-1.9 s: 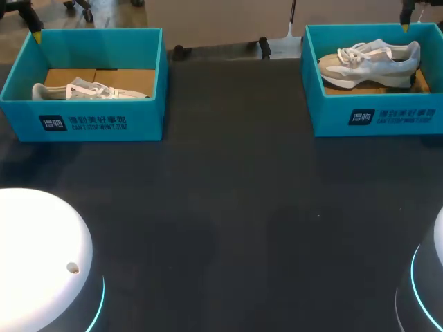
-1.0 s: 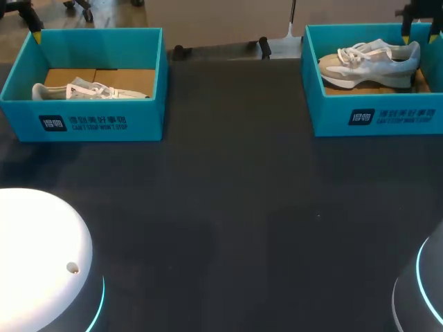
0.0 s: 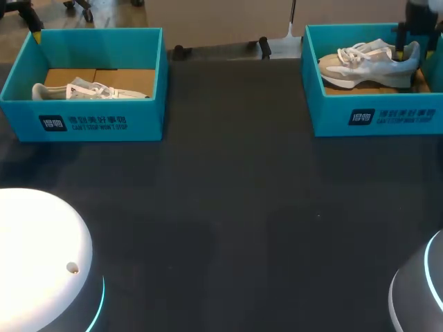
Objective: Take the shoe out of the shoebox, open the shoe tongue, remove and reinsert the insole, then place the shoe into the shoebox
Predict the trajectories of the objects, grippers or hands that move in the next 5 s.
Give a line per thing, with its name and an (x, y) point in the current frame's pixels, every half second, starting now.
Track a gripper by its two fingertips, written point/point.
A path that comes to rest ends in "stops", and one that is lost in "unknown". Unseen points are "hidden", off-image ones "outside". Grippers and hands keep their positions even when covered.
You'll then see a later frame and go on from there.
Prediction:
white and beige sneaker: (371, 66) (371, 66) (371, 68) (373, 68) (379, 48) (382, 26) (383, 16) (382, 16) (370, 26) (343, 42) (316, 59)
robot's right gripper: (403, 59)/(424, 58) (404, 67)/(424, 67) (411, 72)/(417, 71) (417, 71)/(422, 71) (425, 48)/(431, 48) (433, 21)/(439, 21) (438, 9)/outside (438, 10)/outside (434, 18)/(441, 17) (410, 33)/(417, 32) (377, 53)/(384, 52)

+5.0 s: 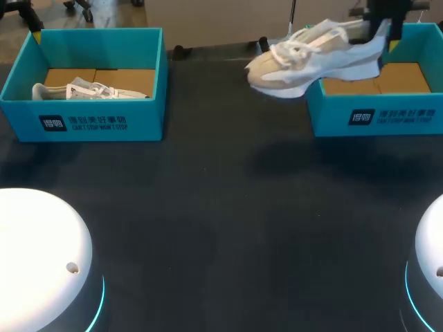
white and beige sneaker: (316, 59) (276, 95) (247, 135) (224, 168) (220, 167) (216, 175) (217, 191) (220, 205) (218, 215) stops
robot's right gripper: (377, 53)/(384, 52) (344, 89)/(352, 89) (317, 127)/(325, 127) (297, 151)/(305, 150) (295, 150)/(303, 149) (286, 156)/(293, 155) (286, 175)/(293, 175) (286, 189)/(293, 189) (280, 200)/(287, 200) (274, 202)/(284, 202) (255, 195)/(292, 187)

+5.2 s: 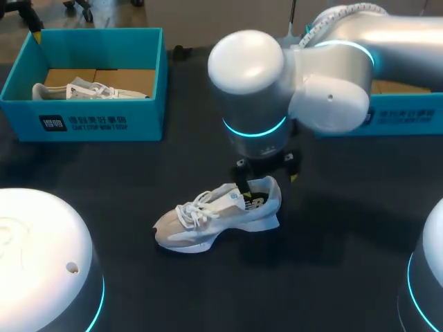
robot's right gripper: (251, 193)/(287, 179) (243, 208)/(270, 179) (244, 205)/(263, 171) (267, 193)/(272, 157) (283, 190)/(283, 153) (295, 197)/(289, 160) (303, 199)/(295, 163) (303, 205)/(298, 172) (310, 207)/(307, 175) (317, 218)/(315, 185) (318, 218)/(315, 185)

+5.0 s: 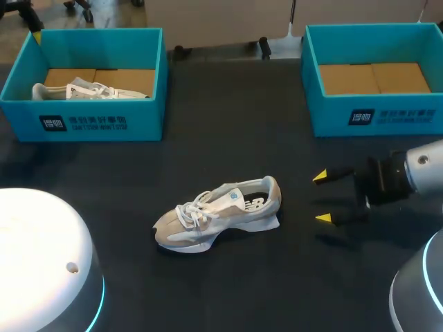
white and beige sneaker: (217, 216) (217, 216) (217, 216) (217, 216) (217, 216) (217, 216) (217, 216) (217, 215) (219, 207) (229, 208) (232, 209)
robot's right gripper: (318, 218)/(315, 185) (316, 217)/(314, 184) (303, 212)/(300, 179) (289, 210)/(284, 178) (279, 212)/(271, 182) (270, 217)/(260, 188) (261, 223)/(252, 194) (255, 224)/(247, 198) (257, 220)/(253, 193) (265, 223)/(265, 195) (267, 224)/(266, 197)

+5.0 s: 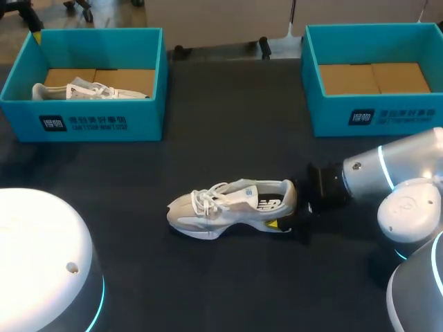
robot's left gripper: (36, 42)/outside (36, 42)/outside (66, 32)/(29, 47) (83, 35)/(59, 56) (76, 34)/(70, 56) (90, 47)/(104, 63) (120, 71)/(141, 83) (141, 83)/(171, 93) (160, 102)/(197, 111) (171, 116)/(210, 123) (171, 116)/(209, 123)

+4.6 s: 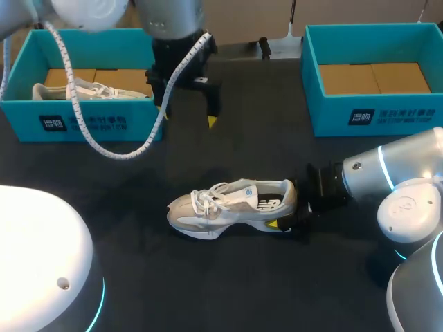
robot's left gripper: (171, 116)/(210, 123) (172, 119)/(211, 125) (187, 141)/(228, 147) (207, 163)/(247, 168) (221, 178)/(260, 182) (227, 183)/(265, 188) (233, 188)/(270, 195) (227, 193)/(263, 200) (216, 193)/(252, 201) (213, 188)/(238, 193) (217, 189)/(219, 190)

